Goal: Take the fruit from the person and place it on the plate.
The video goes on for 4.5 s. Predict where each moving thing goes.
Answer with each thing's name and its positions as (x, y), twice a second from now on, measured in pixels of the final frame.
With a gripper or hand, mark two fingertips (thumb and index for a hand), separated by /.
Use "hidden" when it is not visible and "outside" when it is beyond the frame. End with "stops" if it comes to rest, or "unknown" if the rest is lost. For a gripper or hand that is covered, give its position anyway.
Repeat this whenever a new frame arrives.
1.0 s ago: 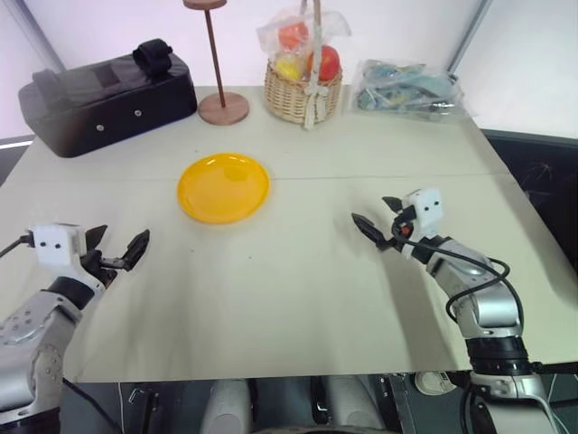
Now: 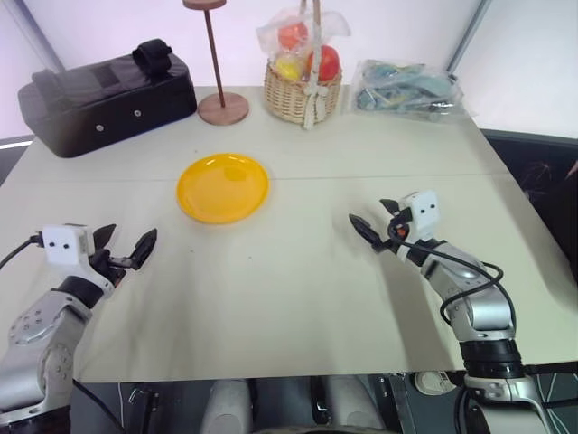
yellow plastic pear: hidden hidden (342, 126) (344, 129) (346, 132) (343, 135) (340, 137) (299, 151) (252, 167) (213, 180)
left gripper: (117, 224)/(156, 229) (116, 223)/(156, 227) (124, 218)/(162, 225) (162, 211)/(190, 229) (201, 204)/(218, 232) (198, 206)/(218, 232) (196, 212)/(218, 236) (171, 216)/(198, 235) (144, 223)/(176, 237) (124, 227)/(160, 236)
right gripper: (350, 214)/(379, 200) (348, 215)/(379, 200) (345, 213)/(376, 197) (330, 200)/(361, 182) (316, 188)/(347, 166) (317, 175)/(346, 156) (321, 159)/(348, 142) (283, 170)/(309, 152) (241, 180)/(263, 162) (206, 186)/(225, 167)
person's hand: outside outside (361, 125)/(320, 110) (363, 127)/(321, 115) (364, 129)/(322, 119) (361, 131)/(318, 123) (357, 130)/(312, 127) (410, 130)/(382, 132) (476, 157)/(466, 160) (527, 178)/(532, 182)

